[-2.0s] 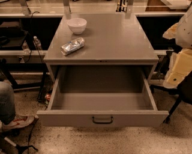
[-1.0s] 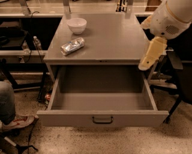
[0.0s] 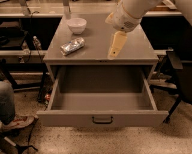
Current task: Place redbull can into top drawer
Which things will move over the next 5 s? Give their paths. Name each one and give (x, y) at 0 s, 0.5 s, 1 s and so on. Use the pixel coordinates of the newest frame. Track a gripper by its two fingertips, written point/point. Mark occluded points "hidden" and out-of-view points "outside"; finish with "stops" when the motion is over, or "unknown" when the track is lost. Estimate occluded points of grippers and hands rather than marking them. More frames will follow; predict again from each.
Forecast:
silver and blue Red Bull can: (73, 46) (73, 46) (73, 46) (73, 46) (73, 46) (73, 46) (73, 46) (73, 46) (73, 46) (73, 48) (73, 52)
robot gripper: (111, 58)/(106, 21) (105, 57)/(99, 22) (100, 58)/(92, 24) (95, 57)/(86, 26) (91, 56)/(81, 26) (88, 57)/(78, 29) (85, 59)/(75, 32) (82, 60)/(72, 34) (80, 60)/(68, 35) (77, 60)/(69, 39) (75, 58)/(71, 46)

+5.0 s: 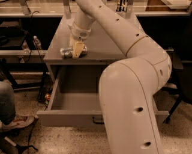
silver and blue Red Bull can: (73, 52) (76, 50) (80, 49) (87, 55) (89, 61) (89, 69) (88, 75) (86, 77) (87, 81) (88, 86) (89, 88)
robot gripper: (75, 58)/(71, 46) (76, 56)/(73, 45) (80, 54)/(77, 44) (87, 60)/(84, 49) (89, 67)/(87, 56) (89, 75)/(87, 63) (87, 80)/(85, 69) (85, 83)/(85, 72) (85, 86)/(86, 76) (86, 91)/(88, 81) (87, 93)/(89, 83)

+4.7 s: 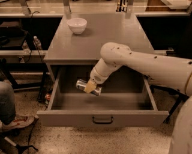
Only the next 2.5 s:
silver and blue Red Bull can: (89, 87) (89, 89) (90, 90) (90, 93) (88, 98) (87, 102)
robot gripper: (86, 92)/(89, 82) (87, 93)/(90, 84) (87, 95)/(91, 86) (88, 97)/(92, 87) (91, 100)/(96, 87) (93, 102)/(98, 88)

